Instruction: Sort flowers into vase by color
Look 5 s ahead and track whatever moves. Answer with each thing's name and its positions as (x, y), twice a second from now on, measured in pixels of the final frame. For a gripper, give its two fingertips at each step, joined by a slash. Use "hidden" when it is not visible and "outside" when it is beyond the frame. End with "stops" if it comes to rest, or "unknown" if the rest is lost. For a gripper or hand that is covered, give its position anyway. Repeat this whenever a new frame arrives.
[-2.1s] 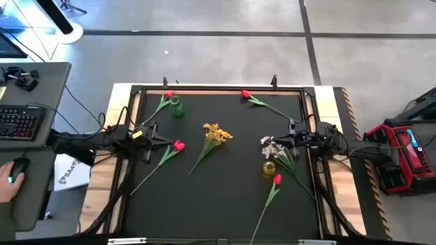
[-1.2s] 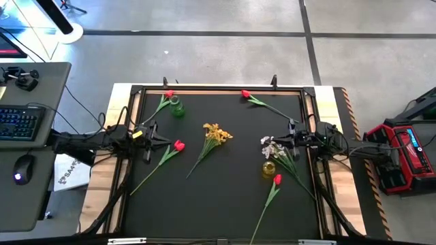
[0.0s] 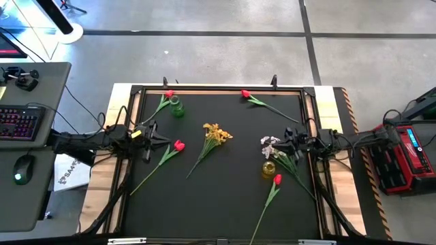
white flower bunch: (283, 161) (283, 161) (283, 161) (283, 161) (283, 161) (283, 162) (282, 141) (280, 115) (280, 120) (281, 131) (279, 140)
right gripper: (271, 146)/(271, 144) (275, 135)/(275, 131) (276, 150)/(280, 143) (278, 164)/(285, 154) (283, 172)/(292, 164) (287, 172)/(291, 169) (286, 154)/(287, 151) (283, 132)/(283, 129) (279, 137)/(280, 134) (274, 149)/(276, 146) (271, 157)/(272, 155)

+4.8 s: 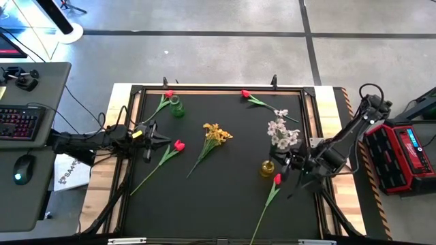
white flower bunch: (281, 138) (275, 143) (270, 147) (259, 140) (262, 137) stops
yellow flower bunch: (210, 144) (210, 144) (210, 144) (210, 144) (210, 144) (210, 144) (210, 144) (213, 146) (217, 151) (217, 158) (217, 164)
left gripper: (171, 140)/(171, 142) (171, 140)/(171, 142) (171, 140)/(171, 142) (171, 140)/(171, 142) (176, 141)/(176, 143) (183, 146)/(186, 151) (190, 151)/(197, 159) (197, 155)/(203, 162) (203, 158)/(204, 160) (204, 162)/(205, 164) (206, 166)/(206, 168)
right gripper: (272, 156)/(273, 154) (269, 160)/(270, 158) (266, 164)/(267, 161) (267, 172)/(271, 163) (249, 191)/(249, 181) (244, 196)/(244, 185) (242, 199)/(243, 186) (240, 199)/(241, 185) (238, 195)/(239, 180) (232, 189)/(233, 173) (226, 183)/(227, 166)

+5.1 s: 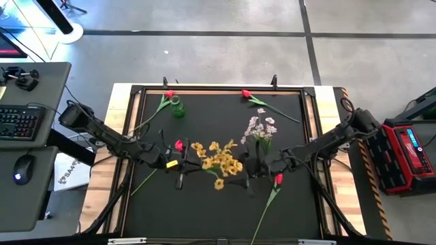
white flower bunch: (260, 136) (260, 136) (260, 136) (260, 136) (260, 136) (260, 136) (260, 136) (257, 141) (248, 184) (261, 182) (260, 176)
yellow flower bunch: (217, 165) (217, 171) (241, 174) (247, 169) (249, 169) (283, 163) (286, 153) (282, 153) stops
left gripper: (206, 166)/(206, 168) (208, 168)/(208, 170) (228, 167)/(228, 169) (228, 161)/(227, 178) (217, 158)/(217, 175) (215, 152)/(217, 169) (217, 150)/(219, 167) (217, 151)/(219, 167) (217, 152)/(219, 169) (217, 154)/(219, 169) (219, 157)/(220, 169)
right gripper: (225, 182)/(226, 165) (225, 173)/(225, 157) (230, 171)/(229, 161) (232, 167)/(232, 165) (255, 171)/(255, 169) (281, 174)/(282, 172) (277, 164)/(277, 162) (273, 162)/(273, 160) stops

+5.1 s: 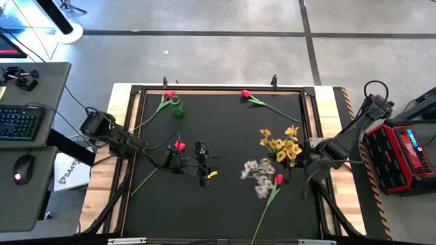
white flower bunch: (260, 175) (263, 171) (257, 167) (259, 168) (260, 169) (257, 168) (258, 168) (257, 167) (251, 162) (245, 157) (246, 157)
yellow flower bunch: (281, 150) (278, 144) (285, 137) (274, 137) (268, 139) (259, 142) (255, 140) (256, 139) (258, 138) stops
left gripper: (219, 157)/(220, 169) (219, 157)/(220, 169) (219, 157)/(220, 169) (219, 157)/(220, 169) (219, 157)/(220, 169) (219, 157)/(220, 169) (219, 157)/(221, 168) (222, 156)/(223, 167) (236, 154)/(236, 166) (251, 152)/(249, 165) (224, 154)/(224, 166)
right gripper: (272, 160)/(273, 158) (270, 154)/(270, 151) (270, 144)/(271, 142) (265, 144)/(265, 142) (265, 150)/(266, 145) (270, 159)/(273, 148) (279, 169)/(282, 161) (270, 179)/(273, 172) (265, 171)/(267, 163) (260, 163)/(261, 154) (269, 165)/(270, 157)

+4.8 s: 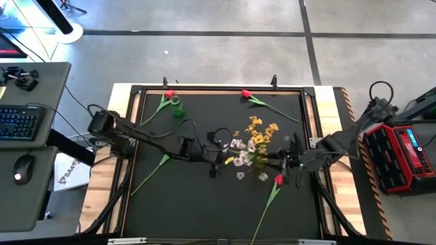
red tulip: (161, 163) (161, 163) (161, 163) (169, 159) (176, 156) (184, 130) (177, 90) (173, 73) (176, 76) (178, 82) (179, 84)
left gripper: (237, 152)/(236, 166) (204, 155)/(207, 166) (174, 154)/(182, 163) (175, 154)/(181, 160) (177, 153)/(180, 157) (183, 128)/(185, 130) (176, 85)/(178, 87) (172, 67)/(174, 69) (175, 67)/(178, 70) (171, 69)/(179, 79) (159, 76)/(174, 90)
right gripper: (264, 165)/(265, 155) (277, 165)/(278, 159) (277, 168)/(278, 163) (274, 168)/(276, 163) (272, 167)/(273, 162) (270, 164)/(272, 161) (269, 161)/(271, 159) stops

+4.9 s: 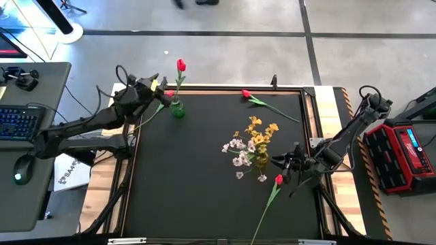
red tulip: (156, 111) (156, 111) (156, 111) (156, 111) (156, 111) (156, 111) (156, 111) (159, 115) (155, 112) (151, 110) (146, 107)
left gripper: (159, 73)/(174, 88) (158, 84)/(171, 97) (157, 95)/(168, 105) (156, 104)/(165, 113) (155, 106)/(164, 114) (156, 107)/(163, 114) (156, 109)/(162, 114) (158, 112)/(161, 116) (156, 109)/(158, 111) (153, 106)/(155, 108) (150, 102)/(152, 105)

